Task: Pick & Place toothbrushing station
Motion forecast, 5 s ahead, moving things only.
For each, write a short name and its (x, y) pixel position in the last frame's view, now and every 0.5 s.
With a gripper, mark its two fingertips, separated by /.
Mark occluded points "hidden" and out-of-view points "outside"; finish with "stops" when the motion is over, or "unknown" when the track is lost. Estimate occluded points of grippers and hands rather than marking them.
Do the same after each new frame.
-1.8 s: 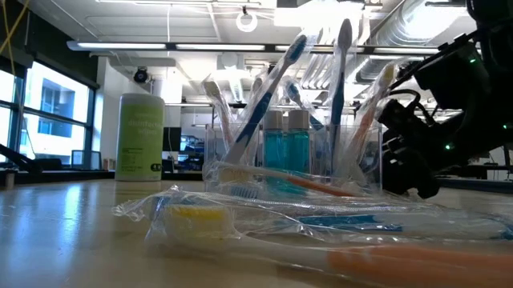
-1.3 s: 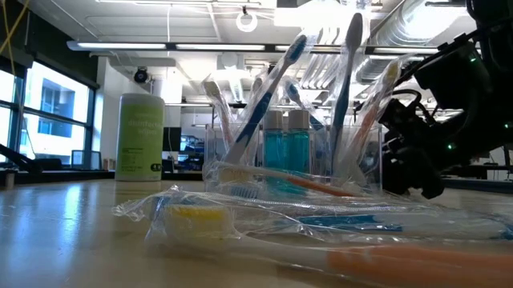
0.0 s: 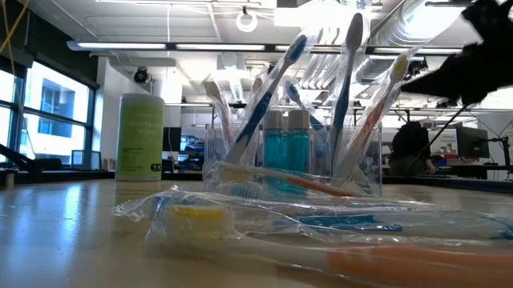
wrapped blue toothbrush: hidden hidden (354, 50) (353, 51) (351, 53) (352, 56) (351, 61) (353, 61) (351, 70) (345, 88) (336, 107)
robot's right gripper: (400, 87)/(400, 87) (410, 45)/(410, 45) outside outside outside outside outside outside outside (366, 28)/(366, 28) (357, 56)/(355, 56)

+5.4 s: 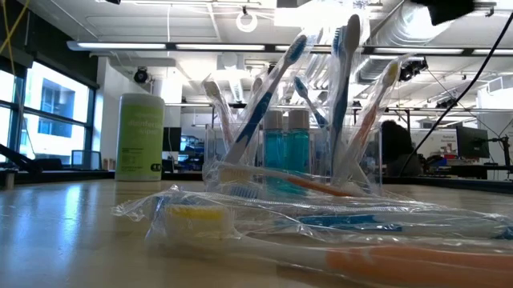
wrapped orange toothbrush: (305, 184) (305, 184) (305, 184) (305, 184) (306, 184) (308, 184) (311, 185) (325, 158) hidden hidden hidden
robot's right gripper: outside/(405, 2) outside/(457, 150) (485, 178)/(439, 183) (439, 184)/(407, 178) (418, 189)/(394, 178) (408, 211)/(388, 195) (410, 217)/(408, 216) (414, 179)/(414, 179) (460, 86)/(459, 86) outside outside

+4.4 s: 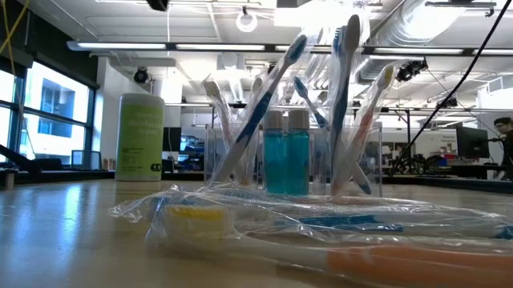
wrapped orange toothbrush: hidden hidden hidden hidden hidden hidden hidden hidden (223, 4) (223, 26) (224, 54)
robot's left gripper: outside outside outside outside outside outside outside outside outside outside (247, 19)/(247, 17)

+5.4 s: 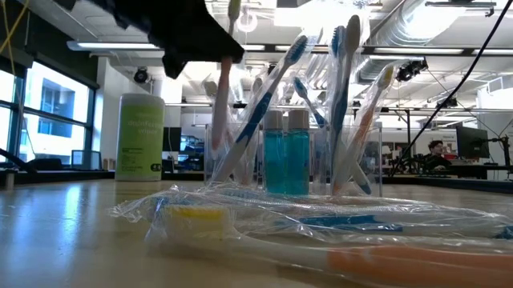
wrapped orange toothbrush: (224, 77) (219, 87) (217, 96) (227, 100) (234, 105) (239, 103) stops
robot's left gripper: (243, 54)/(243, 53) (227, 76)/(227, 70) (225, 92)/(225, 84) (232, 70)/(232, 61) (228, 90)/(228, 82) (209, 66)/(207, 57) (182, 132)/(177, 132) (188, 147)/(186, 147) (191, 145)/(188, 146) (195, 142)/(190, 144) (201, 151)/(199, 156)

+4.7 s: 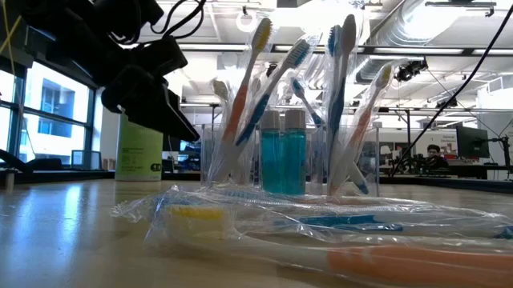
robot's left gripper: (200, 136)/(196, 138) (213, 157)/(213, 163) (223, 175)/(223, 182) (221, 190)/(223, 195) (215, 189)/(215, 190) (194, 100)/(194, 100) outside outside outside outside outside

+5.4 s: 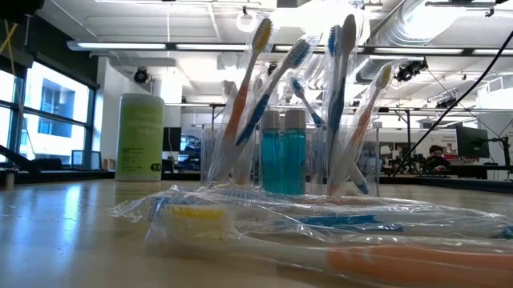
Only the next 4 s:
wrapped blue toothbrush: hidden hidden (369, 28) (365, 45) (358, 74) (351, 102) (366, 112) (374, 106) (377, 106)
robot's right gripper: outside outside outside (351, 23)/(350, 24) (337, 80)/(337, 81) (337, 80)/(337, 87) (352, 33)/(346, 46) (469, 76)/(443, 91) (433, 115)/(425, 120)

